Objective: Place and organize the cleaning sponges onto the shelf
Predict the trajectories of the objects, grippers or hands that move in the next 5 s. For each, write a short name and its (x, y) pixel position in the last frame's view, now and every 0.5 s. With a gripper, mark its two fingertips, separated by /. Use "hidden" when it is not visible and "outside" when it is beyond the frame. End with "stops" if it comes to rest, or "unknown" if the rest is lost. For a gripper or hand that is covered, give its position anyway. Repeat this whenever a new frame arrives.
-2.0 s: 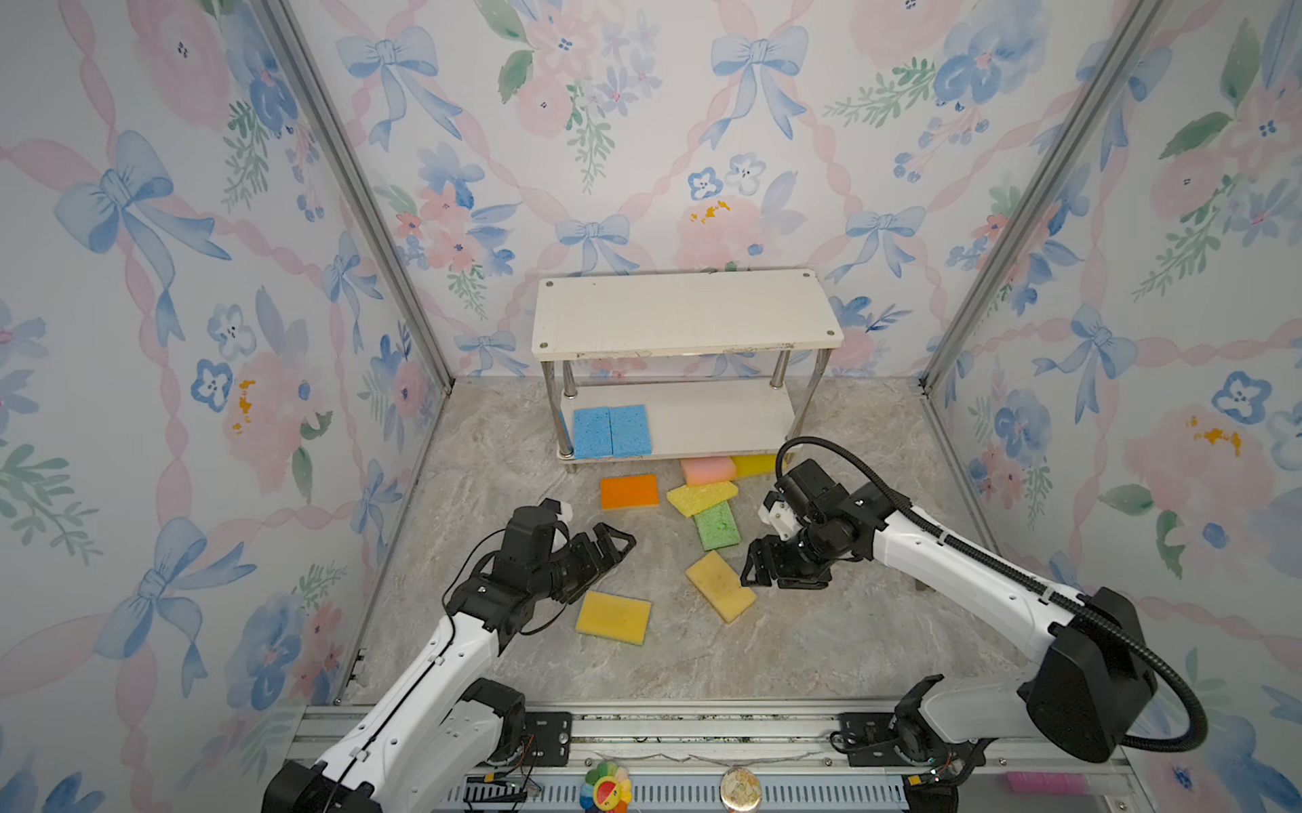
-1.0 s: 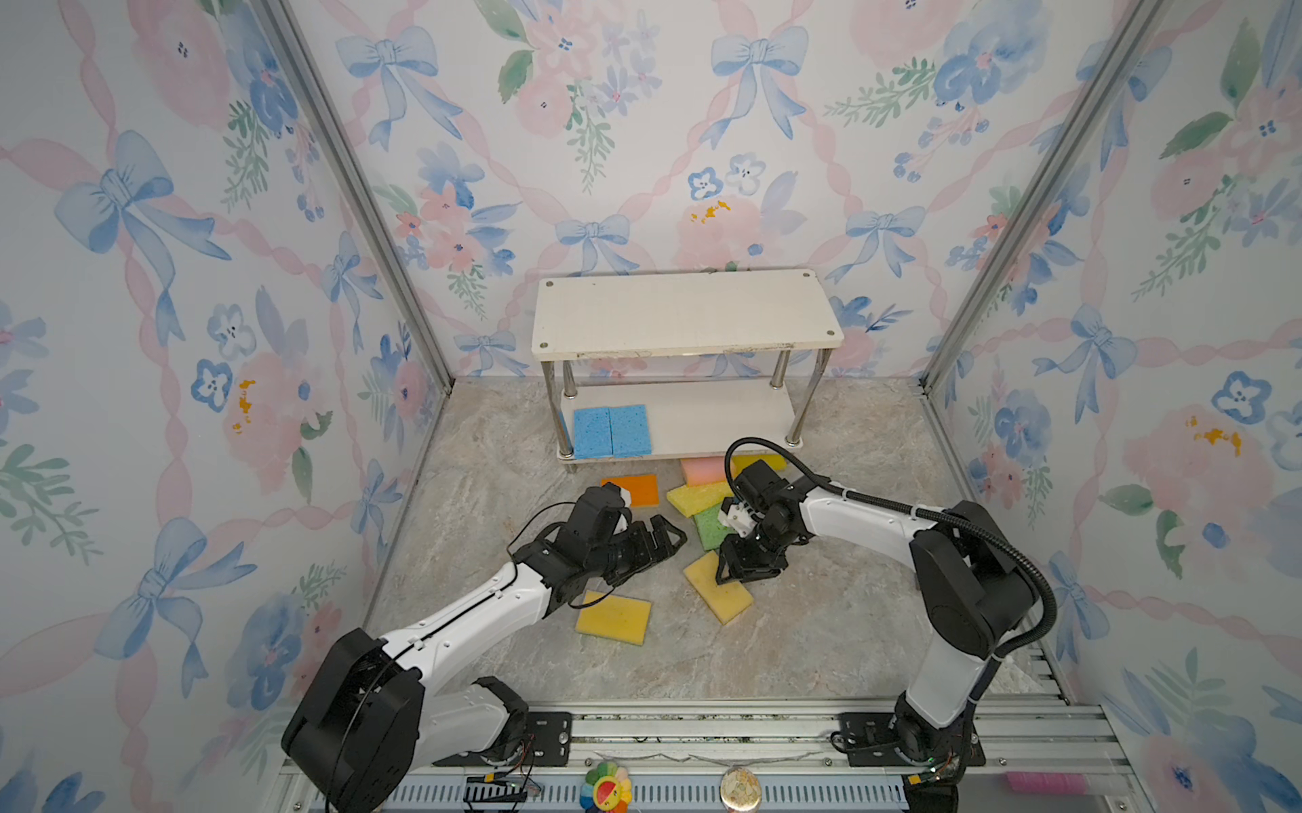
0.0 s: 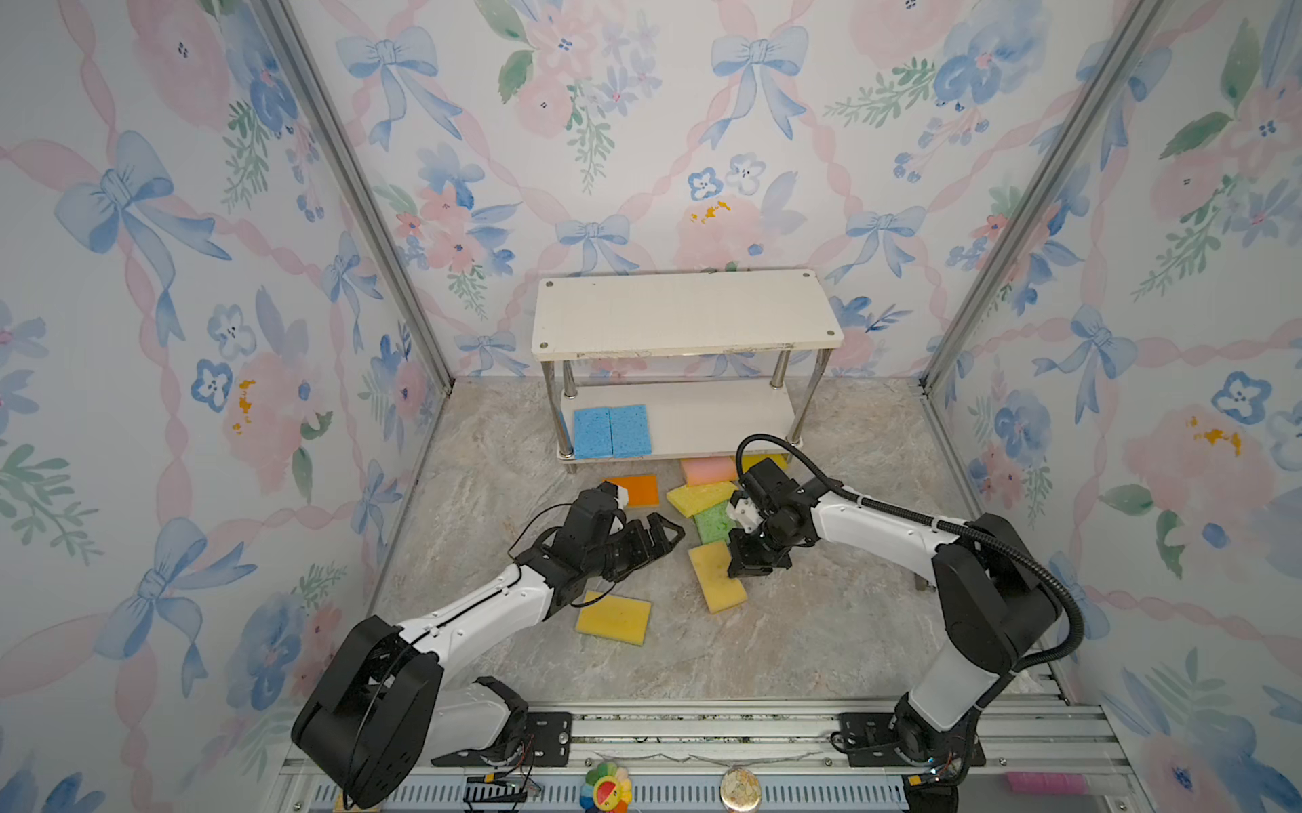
pale yellow sponge: (718, 575) (719, 549) (718, 526) (710, 516) (701, 511) (692, 507) (688, 506) (686, 511) (687, 512) (690, 495) (687, 458)
robot's left gripper: (648, 554)/(683, 533) (689, 544)/(722, 524) (714, 516)/(723, 511) (709, 505)/(712, 503) (690, 492)/(692, 490) (689, 493)/(691, 491) (686, 490)/(688, 488) (682, 498)/(685, 496) (682, 498)/(684, 496) (660, 506)/(684, 481) (606, 516)/(633, 492)
robot's right gripper: (731, 574)/(731, 574) (742, 537)/(742, 537) (731, 529)/(731, 529) (727, 512)/(745, 523) (720, 513)/(735, 528) (712, 517)/(724, 529) (701, 533)/(712, 541) (703, 535)/(713, 542) (708, 536)/(710, 538) (716, 524)/(717, 524) (701, 479)/(701, 479)

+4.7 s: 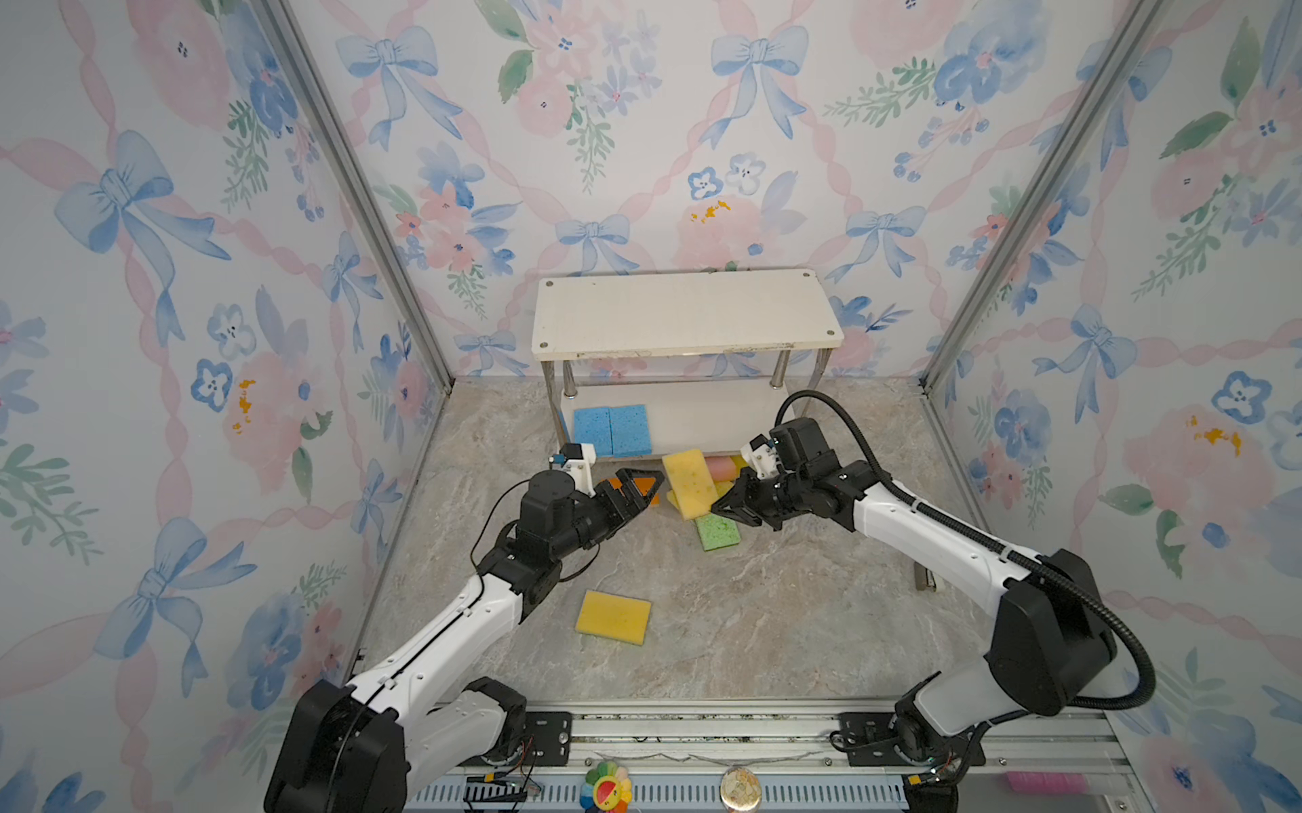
pale yellow sponge: (692, 484) (684, 441) (672, 424) stops
robot's left gripper: (635, 500)/(662, 477) (600, 526)/(627, 500) (593, 532)/(621, 506) (591, 531)/(618, 505) (591, 531)/(617, 505) (591, 533)/(617, 508) (590, 541)/(616, 514) (589, 544)/(615, 517) (586, 555)/(612, 529) stops
robot's right gripper: (714, 509)/(714, 509) (700, 466)/(700, 466) (689, 443)/(689, 444) (684, 446)/(684, 446) (673, 437)/(688, 450) (677, 431)/(695, 447) (691, 427)/(701, 438) (701, 414)/(703, 419) (695, 422)/(698, 427) (682, 420)/(685, 426) (692, 421)/(698, 430)

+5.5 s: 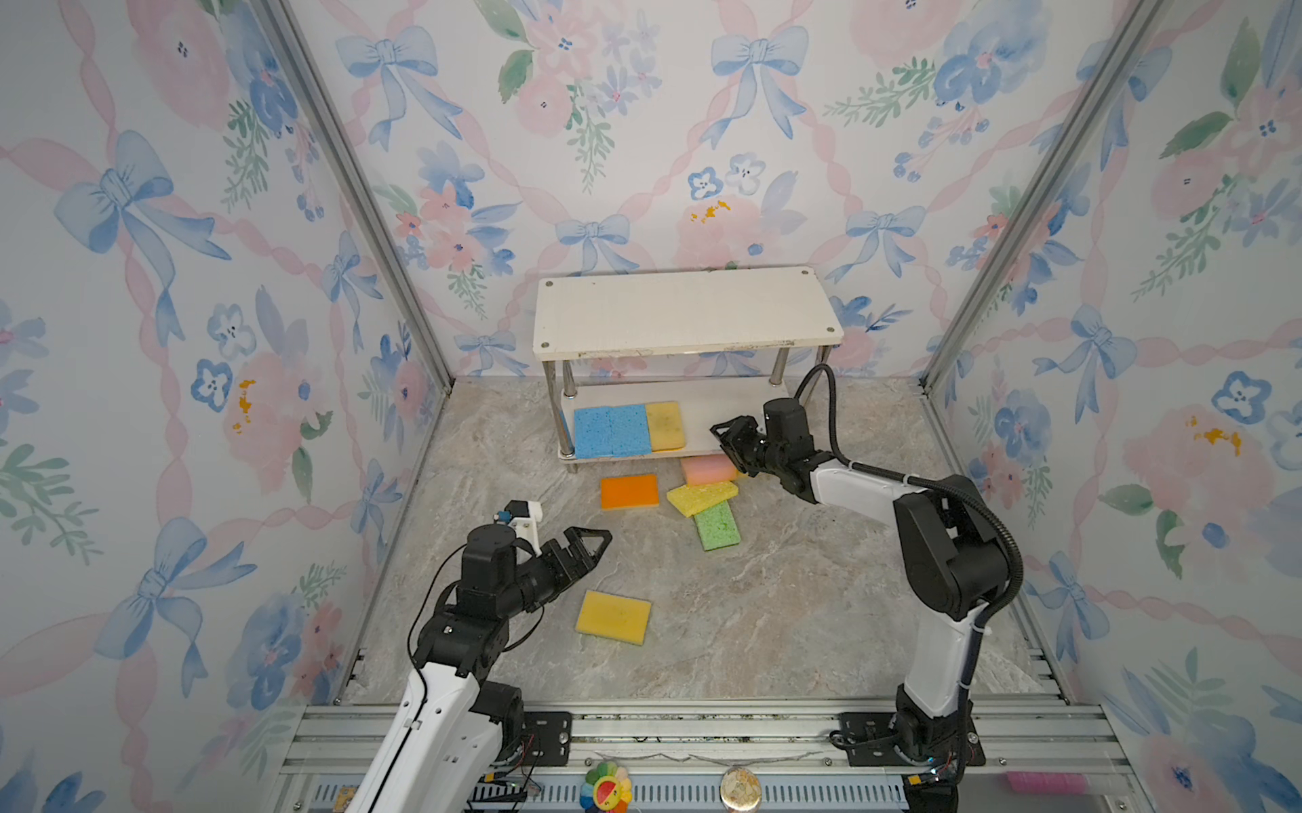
bright yellow sponge: (755, 461) (755, 461) (755, 461) (755, 461) (755, 461) (758, 466) (771, 478) stops
pink sponge: (708, 470) (708, 470) (708, 470) (708, 470) (708, 470) (718, 480) (736, 524) (745, 548) stops
porous yellow sponge: (702, 496) (702, 496) (702, 496) (702, 496) (702, 496) (714, 508) (732, 559) (742, 586) stops
green sponge: (716, 524) (716, 524) (716, 524) (716, 524) (716, 524) (723, 538) (740, 589) (751, 620) stops
robot's right gripper: (712, 429)/(721, 444) (728, 486)/(745, 499) (744, 484)/(761, 499) (729, 460)/(749, 477) (721, 464)/(737, 478) (735, 484)/(742, 489) (761, 534)/(770, 539) (783, 492)/(806, 507) (776, 487)/(797, 504) (777, 488)/(787, 496) (787, 496)/(788, 496)

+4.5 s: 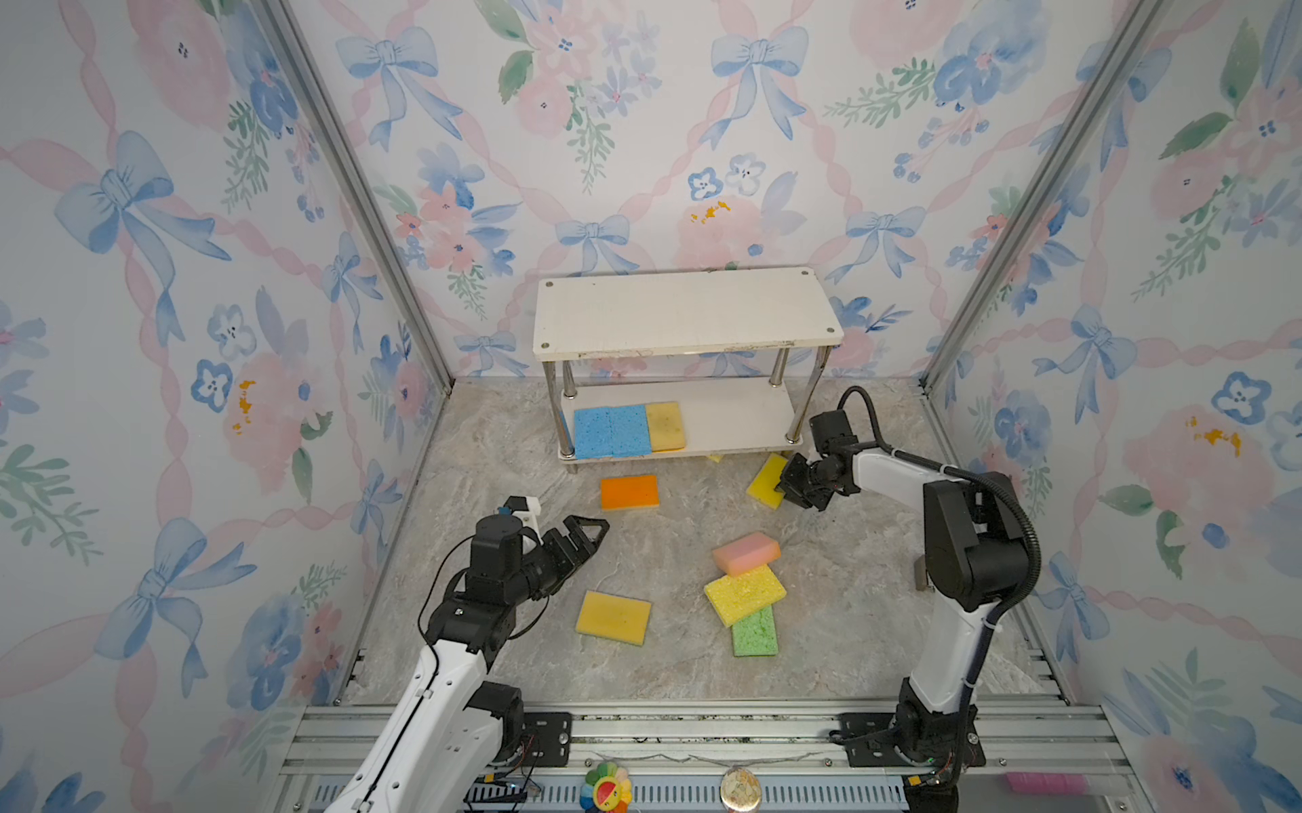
bright yellow sponge: (771, 480) (777, 486) (775, 472) (714, 496) (697, 495) (680, 494) (675, 492) (671, 491) (673, 486) (704, 465) (698, 437)
robot's left gripper: (578, 554)/(606, 524) (585, 543)/(612, 513) (649, 519)/(674, 496) (682, 488)/(701, 473) (687, 486)/(688, 485) (665, 479)/(666, 478) (654, 479)/(655, 477) (652, 476)/(653, 475) (652, 478)/(653, 477) (624, 492)/(641, 465) (583, 513)/(605, 487)
robot's right gripper: (777, 488)/(786, 495) (789, 496)/(789, 496) (787, 482)/(788, 482) (729, 505)/(730, 505) (717, 507)/(720, 508) (721, 500)/(739, 512) (700, 501)/(715, 512) (692, 503)/(701, 510) (696, 508)/(697, 508) (728, 489)/(728, 490) (715, 452)/(715, 452)

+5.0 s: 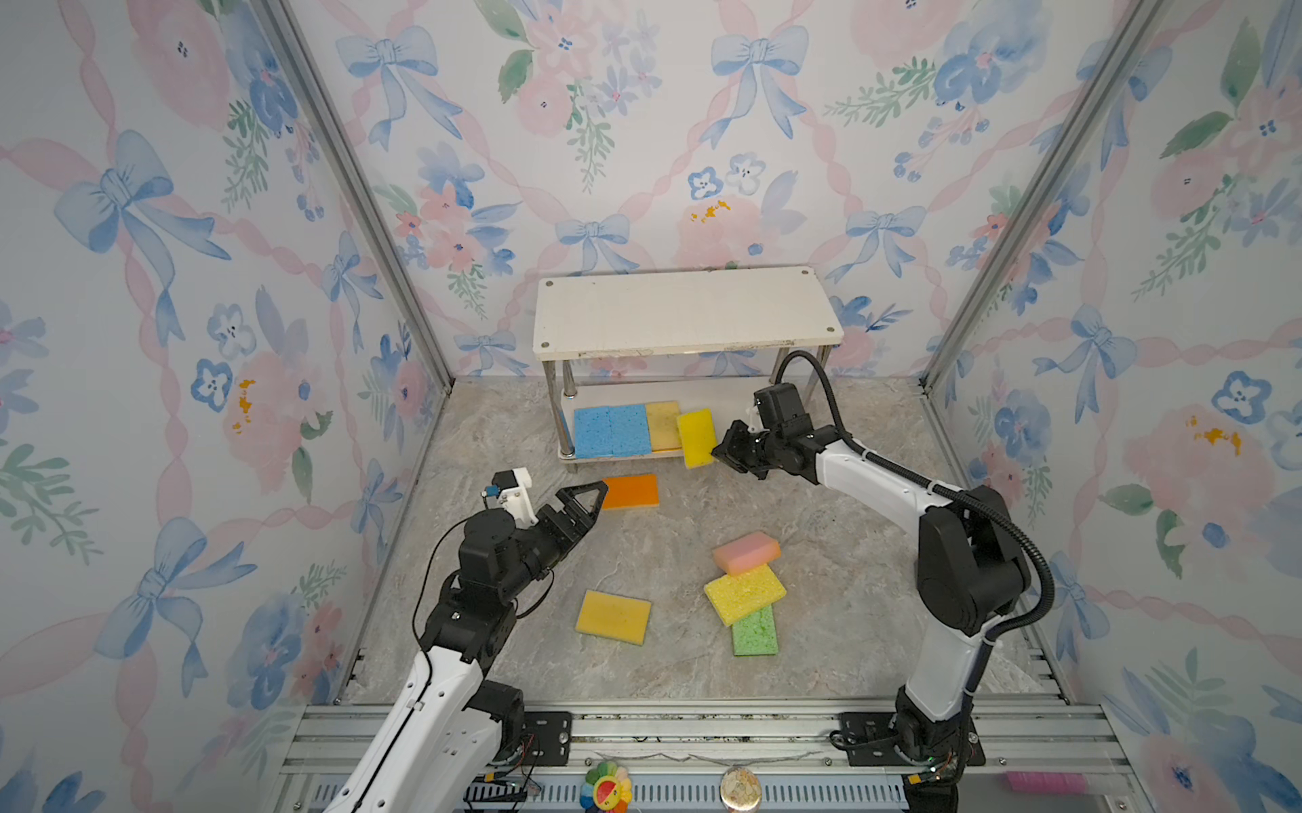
robot's left gripper: (583, 513)/(605, 486) (582, 526)/(605, 497) (581, 526)/(604, 498) (581, 529)/(602, 500) (579, 532)/(601, 503) (579, 534)/(600, 505) (577, 534)/(599, 505) (540, 511)/(568, 479) (537, 549)/(568, 512) (560, 556)/(591, 521) (565, 555)/(596, 521)
robot's right gripper: (715, 452)/(715, 452) (726, 434)/(727, 435) (721, 427)/(722, 428) (718, 433)/(718, 433) (715, 435)/(715, 435) (710, 434)/(725, 445) (728, 430)/(749, 445) (755, 477)/(783, 493) (770, 550)/(806, 568) (758, 550)/(791, 568) (775, 511)/(798, 530)

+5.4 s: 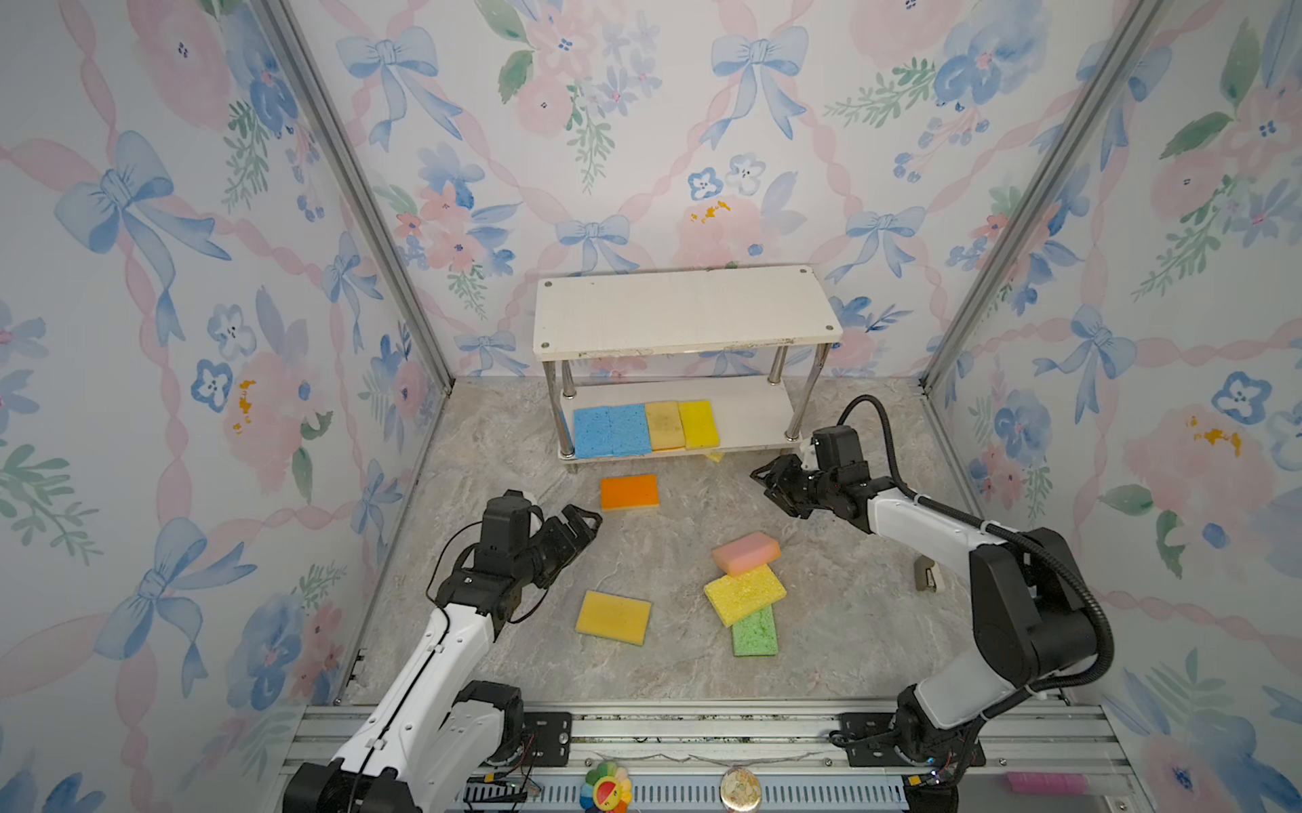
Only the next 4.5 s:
robot's left gripper: (568, 552)/(600, 518) (567, 551)/(599, 517) (565, 553)/(597, 520) (565, 553)/(597, 520) (567, 563)/(600, 531) (568, 568)/(600, 537) (569, 569)/(600, 538) stops
robot's right gripper: (751, 475)/(764, 491) (728, 471)/(735, 487) (721, 456)/(728, 472) (720, 456)/(727, 470) (724, 470)/(738, 476) (711, 480)/(733, 478) (712, 477)/(734, 476) (710, 466)/(733, 466) stops

